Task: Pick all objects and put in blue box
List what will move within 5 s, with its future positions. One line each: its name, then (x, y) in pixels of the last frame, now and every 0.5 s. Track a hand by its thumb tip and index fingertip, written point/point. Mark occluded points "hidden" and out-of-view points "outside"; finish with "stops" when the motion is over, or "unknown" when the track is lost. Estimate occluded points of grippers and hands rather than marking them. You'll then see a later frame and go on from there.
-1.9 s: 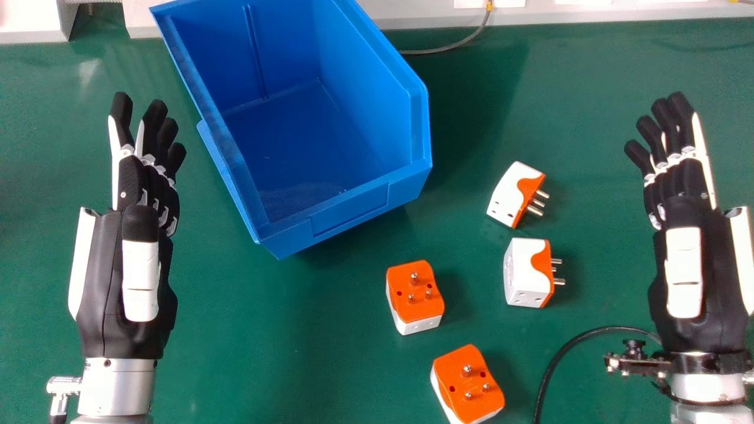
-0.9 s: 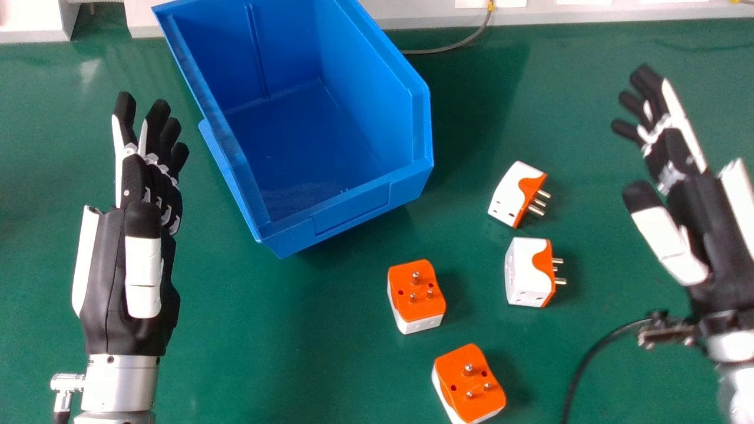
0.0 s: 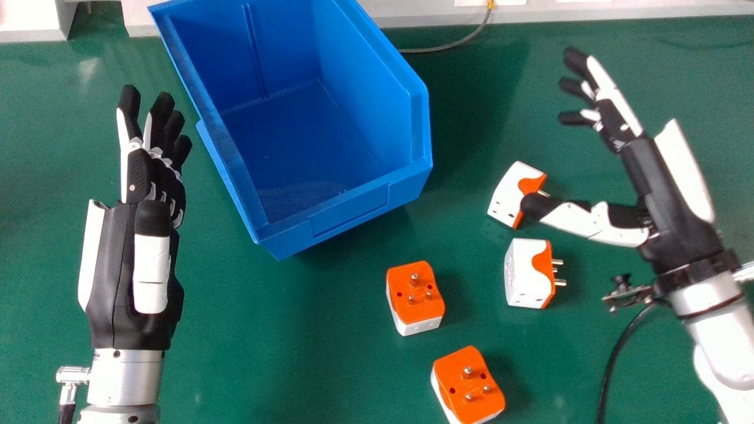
left robot hand: (152, 205)/(131, 88) (146, 205)/(126, 90) (144, 206)/(124, 90) (141, 207)/(122, 90) (140, 207)/(120, 90) (141, 207)/(121, 88) (144, 211)/(124, 91) (143, 211)/(124, 90) (141, 212)/(123, 90) stops
right robot hand: (525, 203)/(569, 53) (528, 233)/(577, 86) (534, 269)/(574, 112) (540, 305)/(571, 139) (548, 325)/(570, 155) (544, 337)/(561, 161) (528, 347)/(533, 172) (525, 358)/(522, 184) (531, 356)/(528, 178) (531, 356)/(525, 185) (524, 357)/(521, 191)

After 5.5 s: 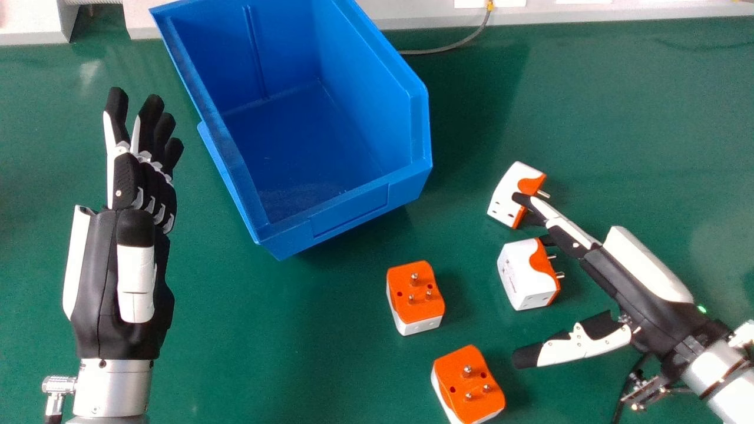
white and orange plug adapter: (528, 274) (528, 274) (528, 274) (528, 274) (528, 274) (528, 275) (529, 275) (529, 276) (530, 280) (531, 285) (531, 291)
right robot hand: (517, 358)/(516, 197) (518, 356)/(517, 196) (519, 355)/(518, 195) (516, 353)/(514, 198) (511, 352)/(508, 203) (515, 348)/(509, 204) (519, 344)/(510, 206) (523, 340)/(511, 207) (522, 336)/(512, 226) (520, 333)/(512, 244) (516, 332)/(513, 254)

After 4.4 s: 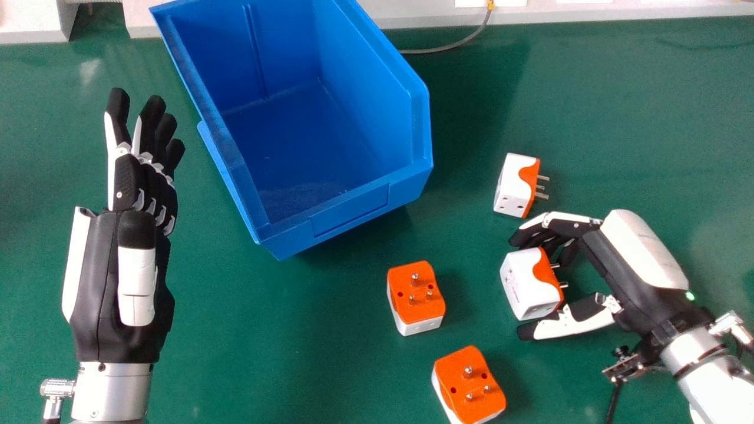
white and orange plug adapter: (531, 284) (531, 292) (531, 285) (525, 238) (520, 191) (502, 141) (440, 79) (375, 40) (323, 44) (304, 69) (302, 96)
left robot hand: (137, 216)/(119, 92) (137, 214)/(119, 93) (137, 214)/(119, 93) (139, 212)/(121, 91) (141, 210)/(123, 90) (143, 208)/(126, 88) (147, 206)/(130, 88) (153, 204)/(134, 85) (162, 203)/(139, 83) (168, 203)/(145, 84) (170, 203)/(146, 84)
right robot hand: (521, 333)/(512, 241) (516, 333)/(512, 256) (517, 325)/(514, 247) (510, 282)/(510, 195) (502, 239)/(506, 142) (484, 193)/(490, 89) (425, 133)/(423, 33) (362, 96)/(353, 0) (309, 100)/(296, 0) (292, 123)/(274, 21) (292, 146)/(272, 57)

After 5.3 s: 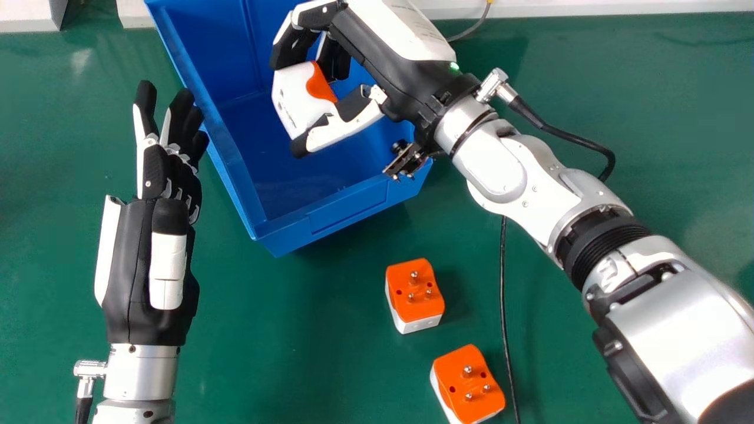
left robot hand: (171, 203)/(146, 85) (163, 201)/(139, 82) (157, 204)/(133, 81) (158, 208)/(133, 86) (159, 209)/(134, 89) (158, 210)/(134, 90) (158, 210)/(134, 90) (158, 207)/(136, 86) (155, 206)/(135, 85) stops
right robot hand: (295, 148)/(276, 62) (293, 157)/(263, 49) (305, 153)/(286, 16) (386, 153)/(402, 0) (455, 168)/(484, 9) (489, 185)/(516, 23) (516, 198)/(539, 39) (512, 202)/(532, 63) (501, 210)/(520, 82) (501, 228)/(510, 101) (507, 243)/(507, 115)

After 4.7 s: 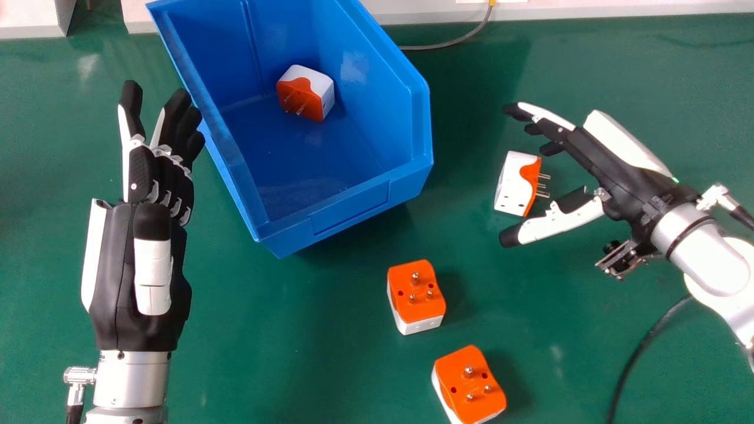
right robot hand: (503, 238)/(507, 110) (510, 246)/(508, 119) (511, 246)/(508, 120) (513, 247)/(511, 122) (516, 251)/(520, 132) (511, 247)/(517, 129) (502, 241)/(506, 121) (497, 246)/(497, 123) (495, 249)/(490, 124) (495, 253)/(487, 130) (500, 255)/(490, 135)

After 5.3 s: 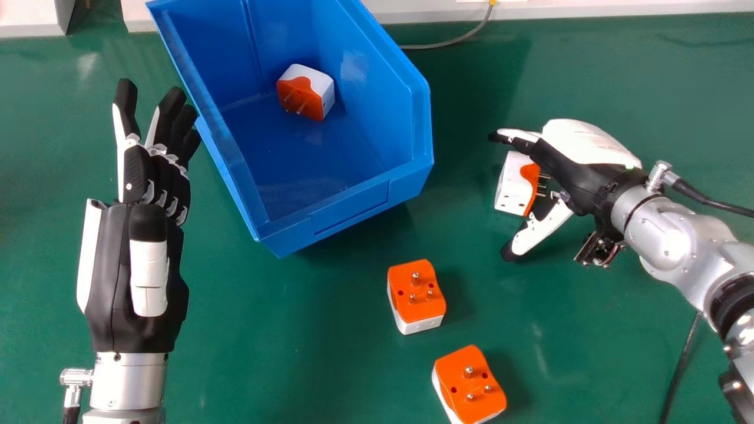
white and orange plug adapter: (518, 184) (518, 184) (519, 184) (520, 186) (523, 192) (523, 197) (520, 180) (513, 124) (500, 65) (460, 33) (412, 16)
right robot hand: (505, 253)/(491, 137) (514, 254)/(494, 140) (517, 243)/(498, 140) (516, 237)/(499, 151) (512, 224)/(501, 157) (508, 224)/(502, 160) (503, 207)/(503, 139) (495, 155)/(503, 77) (483, 102)/(496, 15) (446, 75)/(456, 0) (399, 60)/(406, 0)

